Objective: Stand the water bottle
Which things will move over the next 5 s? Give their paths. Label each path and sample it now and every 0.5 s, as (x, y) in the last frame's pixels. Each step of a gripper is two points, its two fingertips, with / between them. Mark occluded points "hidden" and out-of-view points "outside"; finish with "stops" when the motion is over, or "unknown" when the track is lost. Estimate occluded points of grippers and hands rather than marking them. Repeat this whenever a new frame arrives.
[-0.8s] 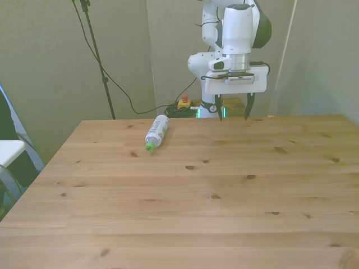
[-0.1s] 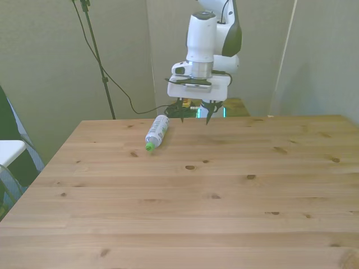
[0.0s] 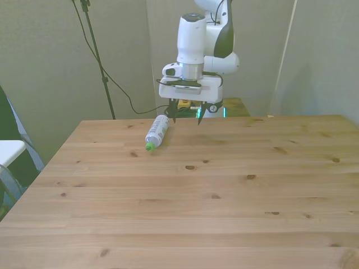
white water bottle with green cap: (158, 132) (158, 132) (158, 132) (158, 132) (158, 132) (158, 132) (158, 132) (160, 132) (166, 130) (170, 127) (174, 124)
gripper: (175, 120)/(196, 122) (156, 119)/(177, 122) (145, 129)/(166, 135) (142, 138)/(162, 145) (141, 142)/(161, 149) (143, 144)/(163, 152) (144, 146)/(164, 153) (149, 149)/(160, 153) (155, 150)/(161, 152) (157, 123)/(164, 126) (164, 110)/(170, 113)

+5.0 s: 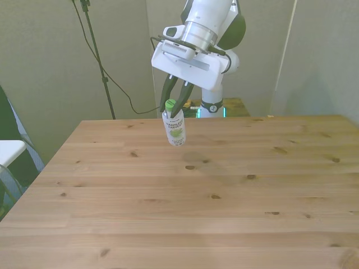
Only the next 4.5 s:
white water bottle with green cap: (174, 124) (181, 143) (204, 173) (217, 193) (234, 212) (248, 223) (257, 231) (252, 228) (248, 226) (247, 224)
gripper: (164, 110)/(170, 113) (170, 123)/(176, 127) (199, 146)/(207, 152) (217, 163)/(226, 171) (241, 178)/(252, 186) (265, 197)/(278, 206) (265, 203)/(278, 211) (262, 203)/(275, 212) (250, 190)/(285, 212) (245, 159)/(286, 182)

